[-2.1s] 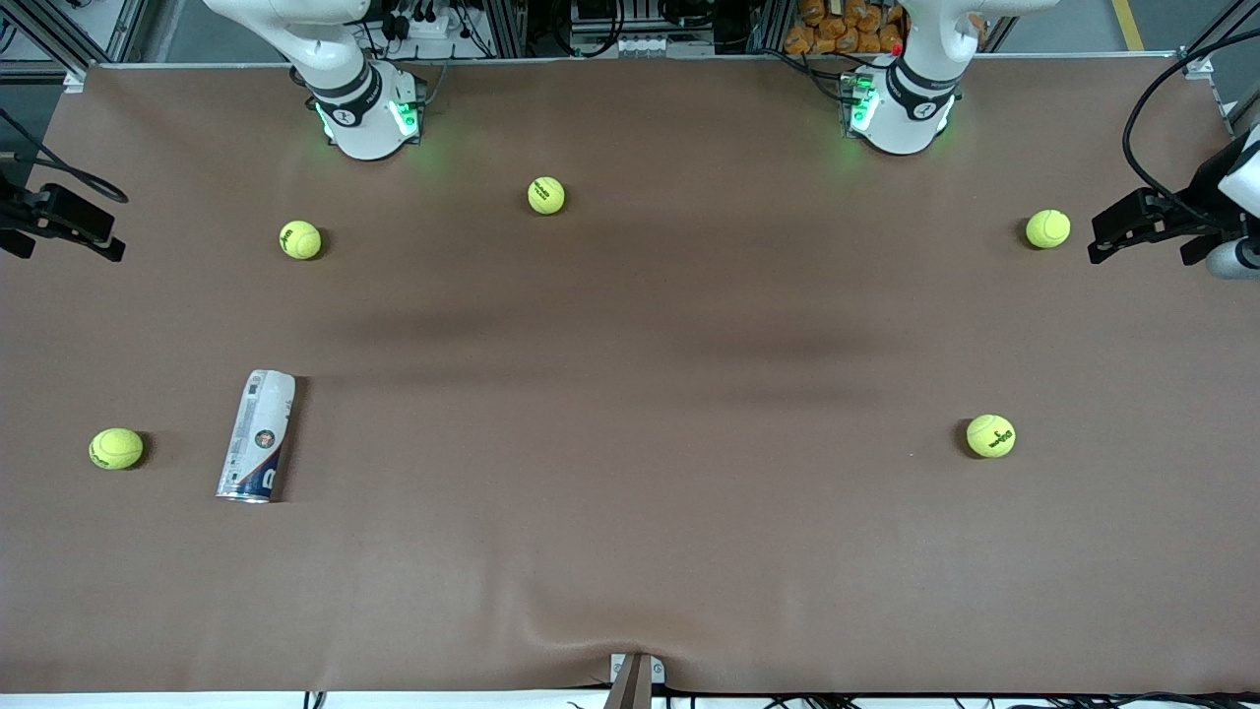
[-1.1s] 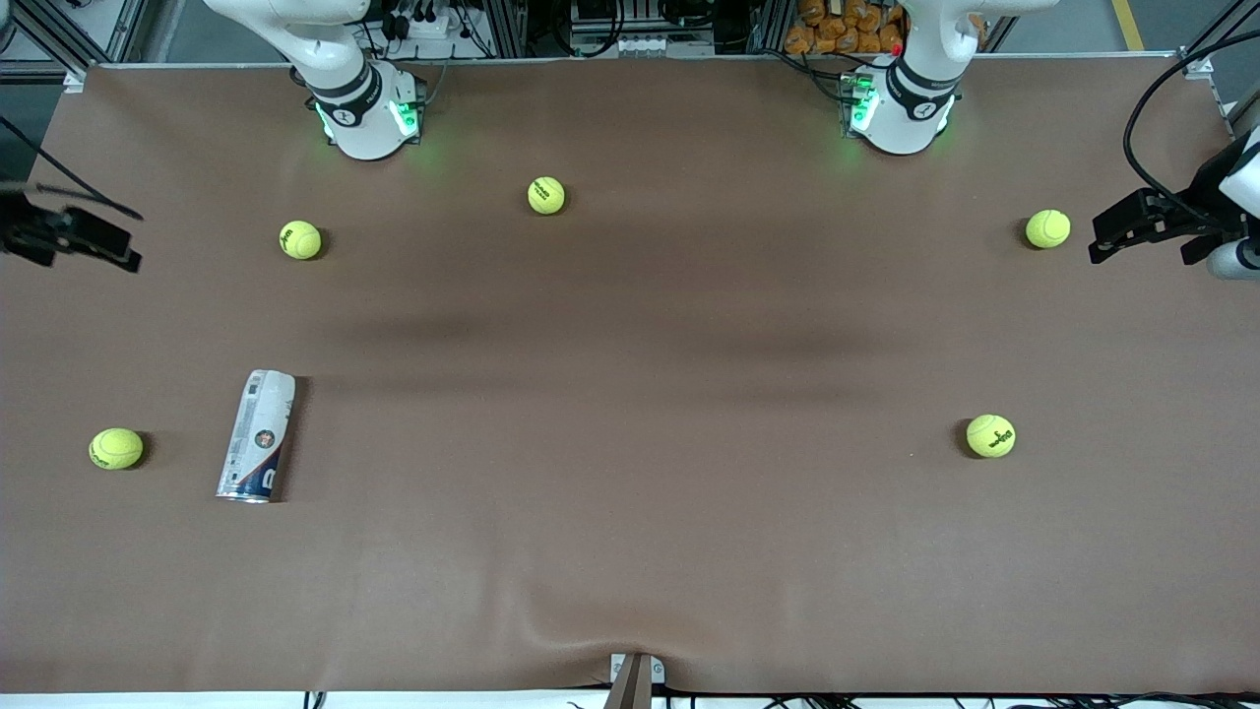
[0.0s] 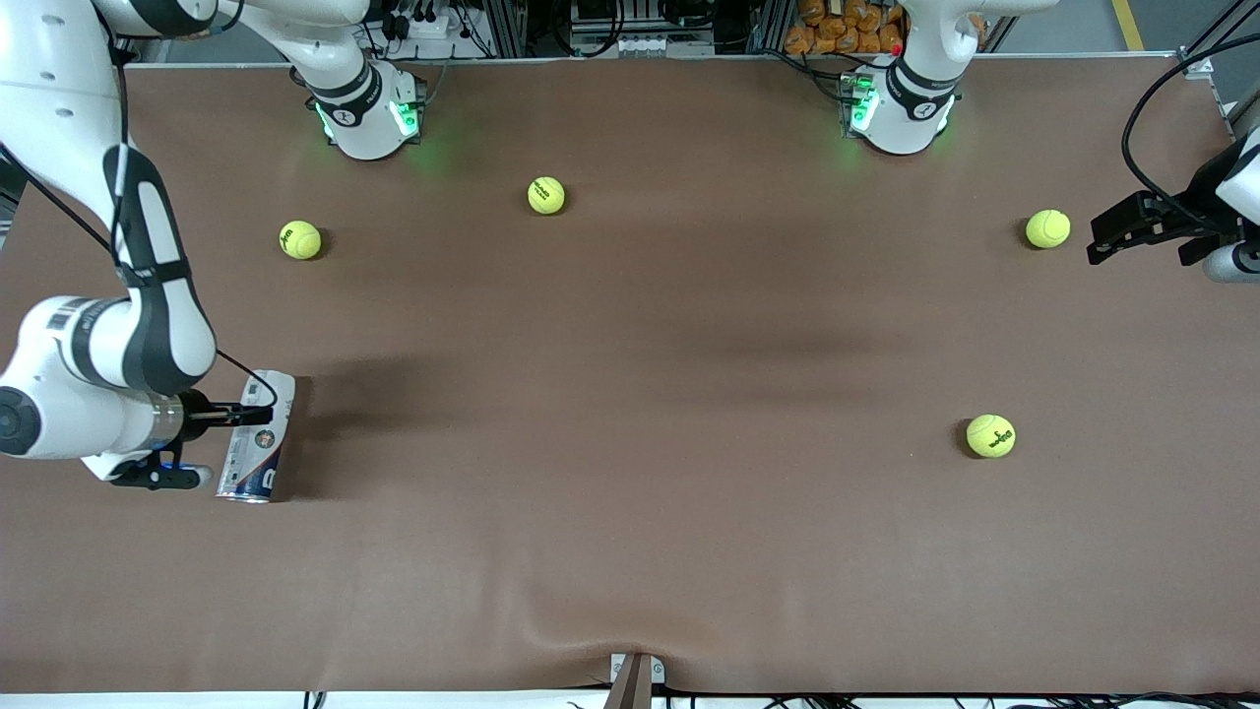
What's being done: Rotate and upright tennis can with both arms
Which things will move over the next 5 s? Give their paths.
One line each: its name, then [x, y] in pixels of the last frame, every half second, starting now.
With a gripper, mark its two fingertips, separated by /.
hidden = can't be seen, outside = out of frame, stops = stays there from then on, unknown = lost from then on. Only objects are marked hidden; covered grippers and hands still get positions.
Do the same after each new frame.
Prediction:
white and blue tennis can: [258, 435] [258, 435] [257, 440] [258, 445] [341, 458] [485, 445] [578, 402] [595, 387] [596, 395] [596, 383] [595, 378]
robot's left gripper: [1094, 258]/[1178, 257] [1094, 258]/[1178, 258] [1094, 259]/[1178, 258] [1094, 259]/[1178, 258] [1094, 259]/[1178, 258] [1093, 259]/[1178, 258] [1056, 265]/[1129, 270] [1023, 283]/[1083, 293] [965, 294]/[1014, 306] [903, 321]/[932, 332] [857, 328]/[871, 339]
robot's right gripper: [213, 411]/[266, 413] [231, 421]/[280, 418] [236, 427]/[285, 423] [246, 437]/[283, 430] [299, 482]/[332, 453] [449, 460]/[467, 420] [573, 412]/[574, 371] [590, 413]/[584, 367] [587, 403]/[585, 353] [538, 392]/[556, 339] [401, 412]/[454, 373]

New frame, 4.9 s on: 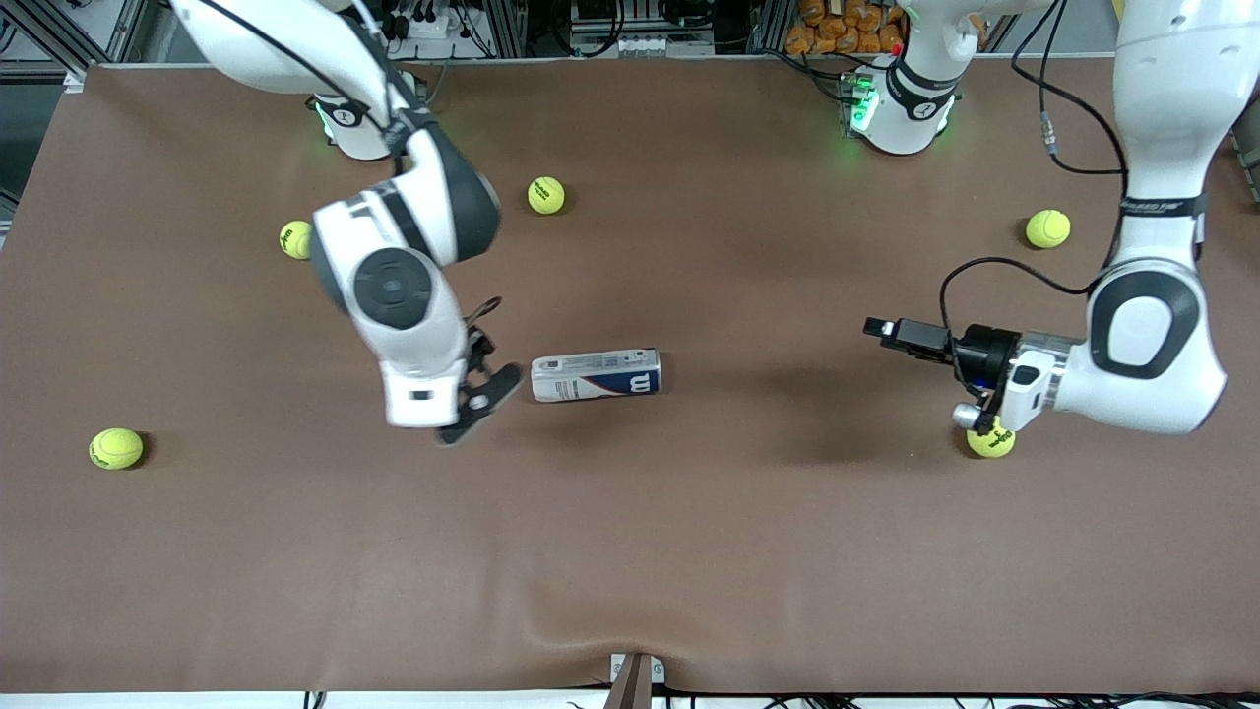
robot's left gripper: [866, 326]/[882, 337] [804, 337]/[813, 348] [747, 354]/[756, 361] [702, 368]/[712, 374] [681, 371]/[691, 375] [654, 379]/[664, 383] [631, 375]/[642, 378] [639, 389]/[642, 389] [628, 395]/[629, 395] [604, 387]/[605, 387] [594, 370]/[595, 370]
robot's right gripper: [429, 412]/[475, 368] [302, 401]/[369, 378] [163, 359]/[237, 352] [94, 288]/[171, 285] [65, 247]/[140, 251] [64, 244]/[141, 247] [53, 248]/[133, 246] [44, 248]/[125, 245] [45, 248]/[127, 245] [49, 244]/[128, 248] [28, 241]/[111, 247]

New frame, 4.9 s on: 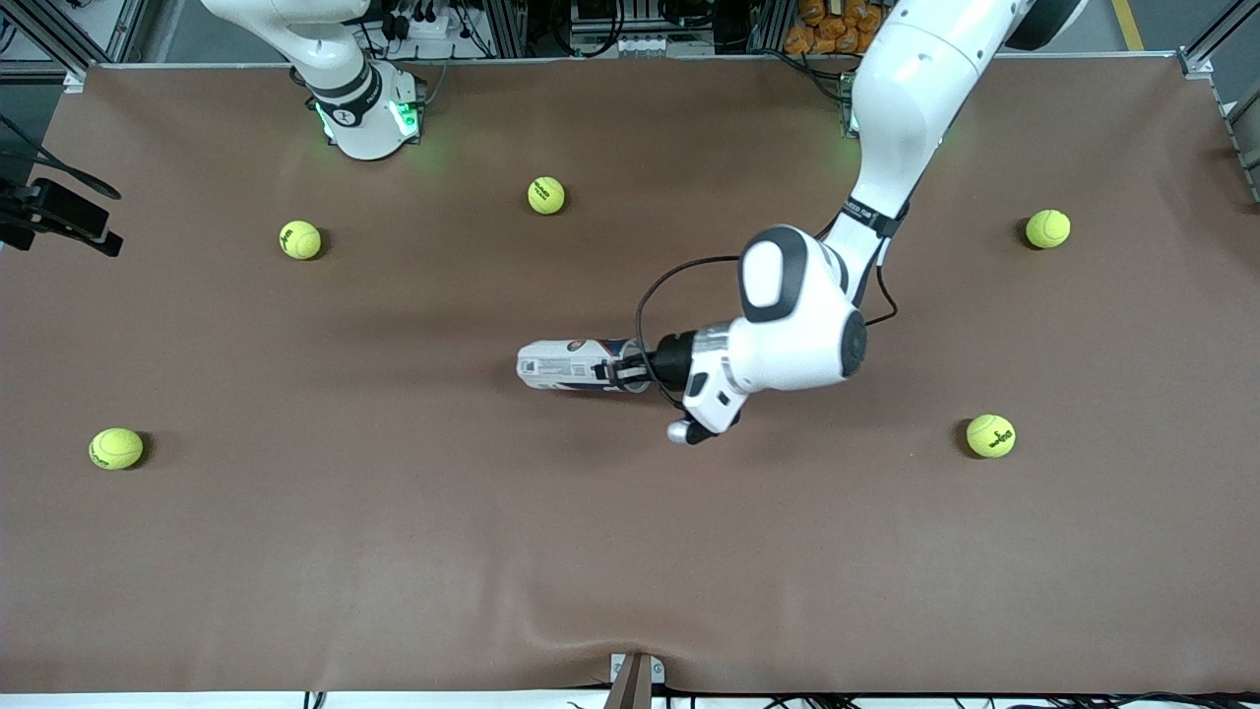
white and blue tennis can: [583, 366] [599, 355] [621, 330] [632, 321] [632, 329] [630, 336] stops
robot's left gripper: [597, 372]/[598, 372] [594, 364]/[596, 364] [609, 328]/[610, 327] [611, 314]/[612, 314] [611, 323]/[613, 322] [607, 334]/[610, 333] [591, 337]/[620, 326] [583, 327]/[640, 304] [638, 345]/[702, 324] [751, 382]/[820, 368] [865, 398]/[936, 388]

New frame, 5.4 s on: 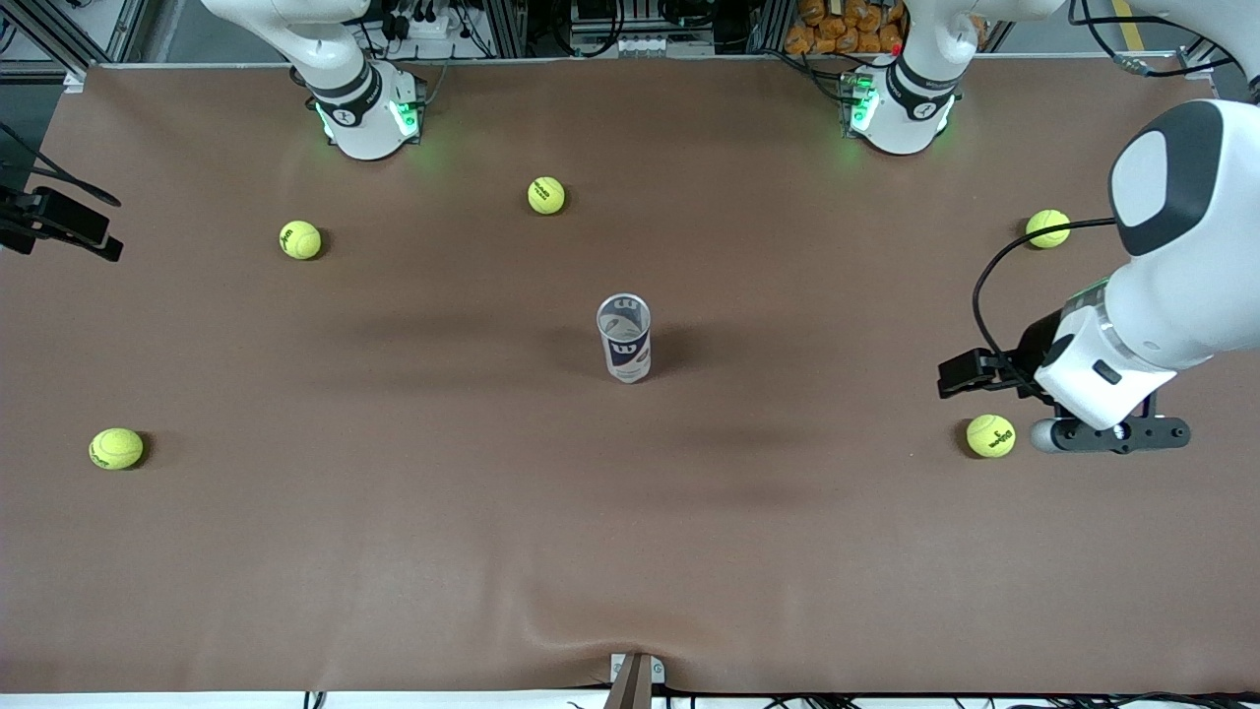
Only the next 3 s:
robot's left gripper: [945, 391]/[1017, 390] [995, 361]/[1069, 359] [1074, 247]/[1160, 244] [1066, 240]/[1148, 237] [1075, 263]/[1155, 259] [1087, 262]/[1168, 260] [1085, 262]/[1167, 260]

